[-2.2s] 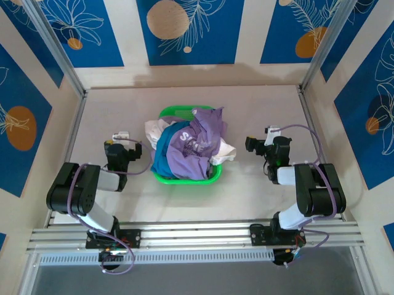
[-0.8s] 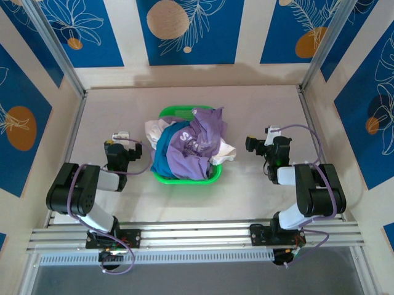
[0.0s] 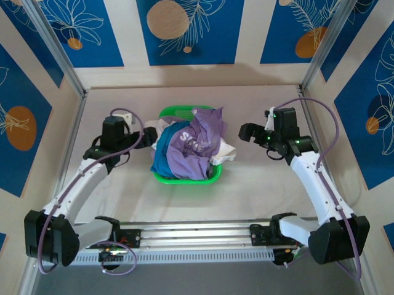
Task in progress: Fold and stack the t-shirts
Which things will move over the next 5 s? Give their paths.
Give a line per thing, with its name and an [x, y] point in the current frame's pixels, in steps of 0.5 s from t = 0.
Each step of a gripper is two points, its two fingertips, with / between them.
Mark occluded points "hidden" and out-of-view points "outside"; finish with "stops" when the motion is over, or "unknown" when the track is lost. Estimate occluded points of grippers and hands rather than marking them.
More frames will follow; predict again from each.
green laundry basket: [187, 145] [187, 145] [210, 141] [215, 140] [224, 137] [252, 129] [274, 124] [274, 123] [274, 122] stops
purple t-shirt: [196, 145] [196, 145] [221, 140] [225, 140] [234, 137] [262, 130] [283, 124] [283, 123] [284, 121] [284, 118] [285, 117]
teal t-shirt: [167, 149] [167, 149] [191, 144] [196, 143] [205, 140] [234, 132] [256, 125] [256, 125] [256, 124] stops
robot's left gripper: [134, 136]/[153, 132] [155, 153]/[173, 149] [184, 149]/[202, 147] [175, 142]/[192, 139] [155, 153]/[173, 147] [155, 156]/[173, 151] [161, 156]/[178, 151] [170, 155]/[188, 151] [173, 155]/[192, 152] [175, 151]/[194, 148] [176, 151]/[194, 148]
robot's right gripper: [243, 132]/[264, 137] [237, 140]/[256, 148] [245, 137]/[263, 147] [222, 143]/[243, 150] [210, 150]/[231, 154] [254, 135]/[274, 143] [260, 126]/[281, 135] [274, 146]/[290, 163] [282, 137]/[295, 154] [276, 130]/[290, 147] [271, 138]/[284, 155]

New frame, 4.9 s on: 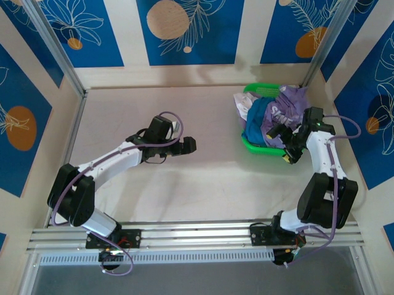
green laundry basket: [274, 119] [274, 116] [274, 111] stops
purple t-shirt: [285, 117] [285, 113] [286, 107] [286, 107] [286, 107] [286, 107] [288, 109] [288, 100] [272, 94] [214, 134] [193, 150]
teal t-shirt: [258, 121] [259, 118] [262, 113] [262, 113] [262, 113] [261, 113] [260, 114] [265, 116] [269, 114] [272, 110] [272, 109]
robot's left gripper: [176, 151]/[194, 147] [177, 153]/[195, 149] [177, 152]/[195, 148] [186, 152]/[204, 148] [189, 152]/[207, 149] [190, 150]/[207, 147] [190, 148]/[208, 144] [188, 146]/[206, 143] [171, 135]/[189, 129] [140, 136]/[157, 127] [150, 156]/[167, 149]
robot's right gripper: [270, 138]/[283, 155] [279, 136]/[291, 153] [285, 121]/[300, 137] [279, 117]/[292, 124] [277, 119]/[285, 122] [284, 117]/[285, 117] [290, 97]/[290, 97] [296, 70]/[297, 70] [292, 52]/[293, 52] [210, 93]/[211, 93] [212, 119]/[223, 121]

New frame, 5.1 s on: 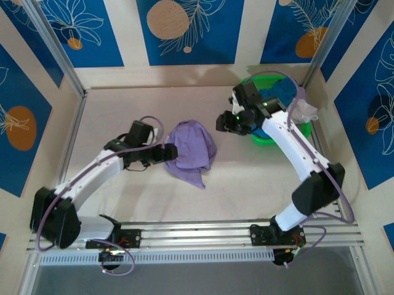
purple t-shirt: [190, 152] [190, 152] [190, 152] [190, 152] [192, 152] [198, 156] [201, 158] [197, 158] [193, 158] [189, 158] [186, 156]
robot's left gripper: [160, 160]/[176, 155] [180, 161]/[190, 160] [179, 158]/[187, 158] [182, 157]/[182, 157] [167, 140]/[174, 140] [166, 141]/[177, 140] [162, 148]/[173, 147] [171, 151]/[171, 151] [163, 140]/[163, 140] [161, 144]/[161, 144] [152, 144]/[152, 143]
robot's right gripper: [219, 128]/[229, 130] [230, 149]/[240, 152] [220, 154]/[229, 158] [205, 158]/[212, 162] [212, 155]/[213, 155] [235, 159]/[244, 162] [216, 175]/[225, 176] [217, 175]/[218, 175] [213, 174]/[220, 175] [209, 177]/[214, 177] [212, 164]/[213, 164]

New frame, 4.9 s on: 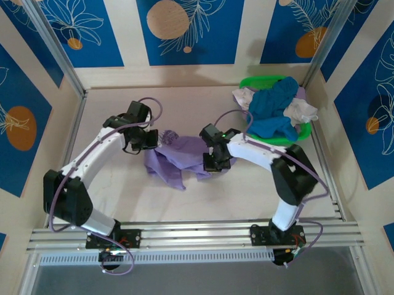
purple t-shirt: [187, 157] [185, 155] [183, 154] [183, 154] [183, 154] [183, 153] [183, 151] [183, 149] [192, 139] [184, 133] [172, 141]
robot's left gripper: [154, 145]/[154, 145] [144, 127]/[144, 127] [158, 131]/[166, 131] [150, 159]/[163, 159] [171, 175]/[184, 176] [174, 175]/[182, 176] [178, 172]/[178, 172] [157, 147]/[157, 147] [133, 105]/[134, 105] [104, 88]/[104, 88] [72, 98]/[72, 98]
robot's right gripper: [211, 171]/[211, 171] [226, 151]/[227, 151] [230, 147]/[239, 149] [227, 163]/[236, 164] [223, 171]/[232, 173] [222, 173]/[230, 174] [224, 169]/[224, 169] [233, 155]/[233, 155] [252, 119]/[253, 119] [262, 106]/[262, 106] [256, 121]/[257, 121]

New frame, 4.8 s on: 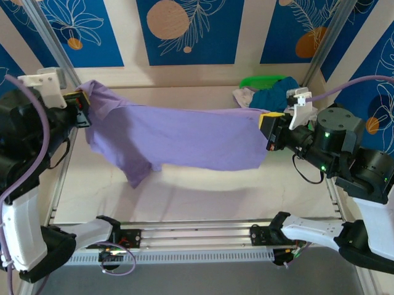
purple t-shirt: [174, 134] [169, 151] [175, 156] stops
robot's left gripper: [82, 93]/[82, 93] [76, 100]/[77, 100] [117, 104]/[117, 104] [117, 99]/[131, 98] [118, 149]/[133, 146] [119, 168]/[133, 163] [126, 174]/[138, 169] [122, 170]/[135, 164] [115, 163]/[129, 158] [113, 179]/[127, 173] [113, 195]/[126, 188]
robot's right gripper: [261, 116]/[261, 115] [247, 121]/[248, 121] [234, 116]/[234, 116] [224, 104]/[234, 104] [228, 155]/[238, 157] [229, 177]/[239, 179] [228, 182]/[238, 186] [230, 184]/[239, 188] [239, 190]/[248, 193] [244, 194]/[245, 195] [248, 187]/[249, 187]

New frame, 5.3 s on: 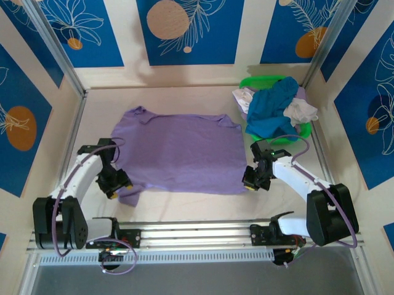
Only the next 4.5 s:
purple t-shirt: [177, 154] [177, 154] [177, 154] [177, 154] [179, 154] [179, 152] [178, 146] stops
robot's left gripper: [118, 196]/[128, 190] [128, 206]/[137, 203] [133, 205]/[137, 204] [129, 193]/[129, 193] [124, 187]/[124, 187] [127, 164]/[127, 164] [130, 147]/[131, 147] [133, 141]/[133, 141] [127, 136]/[131, 134] [137, 151]/[146, 148]
robot's right gripper: [248, 186]/[248, 186] [248, 184]/[248, 185] [248, 185]/[248, 185] [248, 182]/[249, 183] [249, 185]/[249, 185] [248, 175]/[249, 175] [248, 166]/[248, 167] [245, 161]/[248, 163] [240, 160]/[248, 163] [229, 162]/[237, 165]

